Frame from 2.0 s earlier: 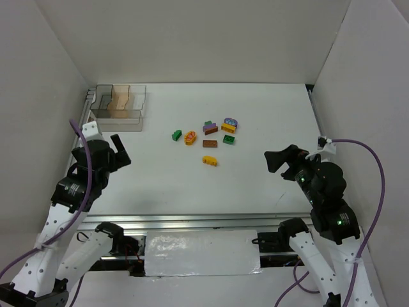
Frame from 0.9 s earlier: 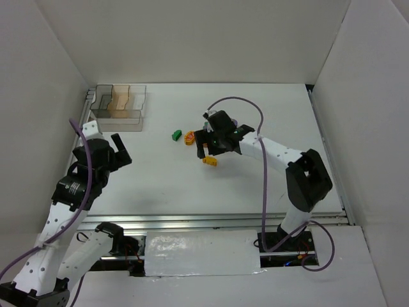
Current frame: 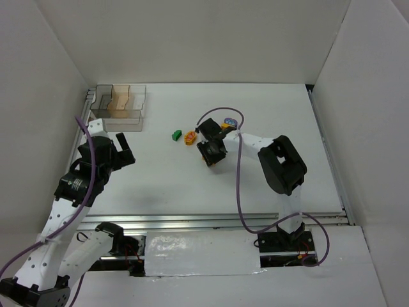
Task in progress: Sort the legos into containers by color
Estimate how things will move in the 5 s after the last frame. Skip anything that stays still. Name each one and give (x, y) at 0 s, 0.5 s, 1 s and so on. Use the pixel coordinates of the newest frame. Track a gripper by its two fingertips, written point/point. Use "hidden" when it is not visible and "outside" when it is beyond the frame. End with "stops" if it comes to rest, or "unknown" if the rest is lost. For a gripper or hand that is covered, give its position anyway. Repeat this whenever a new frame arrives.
yellow curved lego brick: (209, 161) (195, 165) (182, 161) (174, 160) (167, 161) (138, 118) (112, 98) (109, 114) (111, 117) (113, 120) (113, 121)
left gripper: (134, 161)/(120, 167) (151, 156)/(135, 166) (171, 157)/(152, 165) (174, 157)/(159, 164) (171, 155)/(163, 162) (140, 115)/(135, 121) (115, 92)/(110, 100) (112, 105)/(106, 113) (114, 103)/(105, 113) (115, 101)/(104, 113) (172, 112)/(157, 116)
right gripper: (208, 166)/(216, 161) (197, 174)/(198, 160) (183, 172)/(187, 155) (174, 173)/(187, 162) (167, 175)/(188, 174) (195, 171)/(218, 177) (207, 184)/(230, 191) (205, 189)/(227, 195) (205, 191)/(226, 195) (204, 192)/(224, 196) (215, 185)/(237, 194)

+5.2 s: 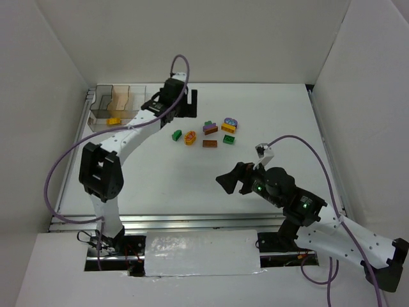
yellow rounded lego with orange print: (190, 138) (190, 138) (190, 139) (190, 138) hidden hidden hidden (115, 124) (113, 124) hidden hidden
left gripper: (194, 117)/(179, 117) (199, 141)/(184, 137) (198, 146)/(184, 141) (195, 145)/(185, 142) (168, 123)/(159, 125) (122, 102)/(113, 112) (121, 110)/(109, 124) (120, 104)/(105, 127) (130, 91)/(115, 110) (143, 136)/(127, 149) (147, 154)/(132, 164)
right gripper: (219, 182)/(242, 193) (219, 189)/(242, 198) (217, 190)/(242, 200) (218, 191)/(242, 201) (219, 192)/(243, 202) (222, 196)/(245, 205) (220, 198)/(244, 207) (219, 196)/(242, 204) (215, 169)/(232, 173) (212, 131)/(226, 135) (215, 119)/(229, 124)

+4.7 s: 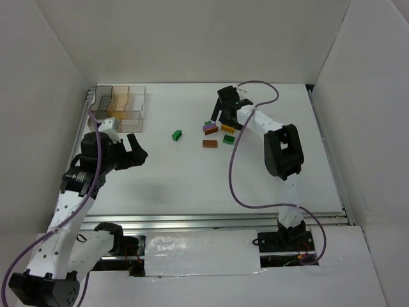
purple rounded lego with flower print: hidden (231, 123) hidden hidden (186, 154) (170, 165) (163, 161) (164, 156) (165, 161) (165, 164) (165, 164)
long yellow lego brick: (228, 128) (228, 128) (225, 130) (221, 133) hidden hidden hidden (173, 159) (174, 166) (174, 170) (174, 170)
left gripper: (147, 154)/(132, 164) (148, 154)/(132, 164) (154, 154)/(137, 163) (161, 154)/(142, 162) (167, 153)/(153, 159) (167, 159)/(159, 164) (165, 162)/(159, 168) (166, 160)/(161, 165) (165, 162)/(165, 169) (164, 165)/(166, 173) (164, 165)/(167, 173)
right gripper: (212, 120)/(226, 125) (216, 118)/(231, 123) (216, 125)/(230, 128) (215, 133)/(227, 132) (186, 165)/(193, 146) (170, 177)/(176, 157) (161, 175)/(168, 156) (177, 173)/(186, 152) (180, 175)/(185, 156) (175, 174)/(179, 159) (173, 170)/(178, 159)

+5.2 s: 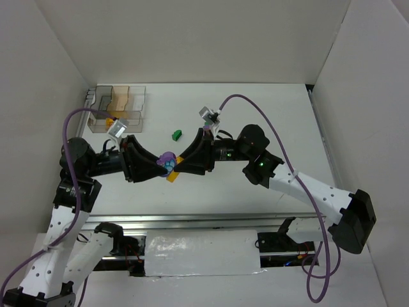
purple rounded lego with flower print: (166, 164) (161, 140) (132, 91) hidden hidden hidden (103, 98) stops
long yellow lego brick: (174, 169) (191, 168) (209, 169) (216, 182) (216, 190) (214, 190) (213, 189) (211, 179) (211, 176) (200, 176) (196, 173)
left gripper: (165, 164)/(167, 172) (160, 141)/(162, 148) (134, 93)/(128, 100) (113, 90)/(106, 95) (105, 91)/(96, 94) (108, 100)/(98, 103) (103, 82)/(91, 89) (119, 67)/(112, 92) (172, 154)/(176, 171) (195, 176)/(199, 189) (195, 173)/(199, 183)
right gripper: (174, 169)/(178, 159) (190, 169)/(195, 159) (208, 171)/(215, 160) (215, 183)/(222, 173) (215, 190)/(222, 181) (212, 190)/(220, 181) (211, 189)/(218, 181) (210, 179)/(217, 171) (211, 177)/(218, 167) (198, 177)/(205, 166) (197, 176)/(204, 165)

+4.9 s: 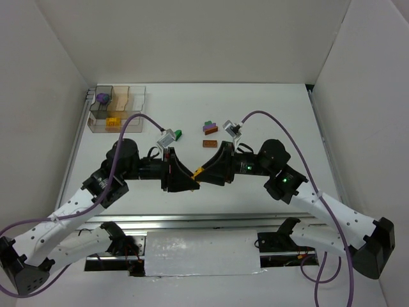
long yellow lego brick: (197, 177) (192, 149) hidden hidden (124, 118) (128, 122) (130, 123) hidden (130, 123) stops
left gripper: (196, 177)/(199, 187) (191, 152)/(195, 158) (125, 103)/(118, 113) (124, 107)/(117, 120) (126, 107)/(119, 125) (126, 97)/(114, 124) (147, 92)/(128, 111) (166, 117)/(150, 126) (184, 128)/(167, 127) (182, 131)/(169, 130) (165, 112)/(156, 114)
right gripper: (195, 178)/(201, 168) (209, 160)/(220, 150) (223, 155)/(247, 172) (218, 161)/(242, 175) (214, 164)/(238, 177) (213, 164)/(236, 176) (214, 159)/(231, 166) (223, 155)/(238, 163) (227, 166)/(245, 174) (226, 168)/(245, 176) (224, 168)/(243, 176)

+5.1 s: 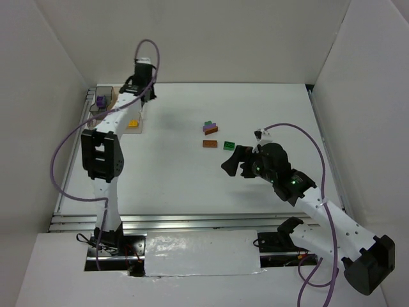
left gripper: (155, 97)/(145, 100) (127, 93)/(116, 95) (126, 98)/(110, 100) (141, 83)/(120, 86) (220, 133)/(204, 131) (237, 150)/(222, 148) (239, 152)/(223, 150) (229, 151)/(219, 149) (124, 89)/(116, 94) (121, 86)/(111, 95) (124, 83)/(110, 95)
right gripper: (223, 168)/(243, 177) (218, 170)/(239, 177) (216, 171)/(237, 178) (219, 161)/(235, 166) (260, 158)/(271, 170) (266, 163)/(277, 175) (261, 167)/(273, 178) (262, 168)/(274, 178) (251, 166)/(266, 178) (245, 165)/(259, 176) (239, 164)/(254, 174)

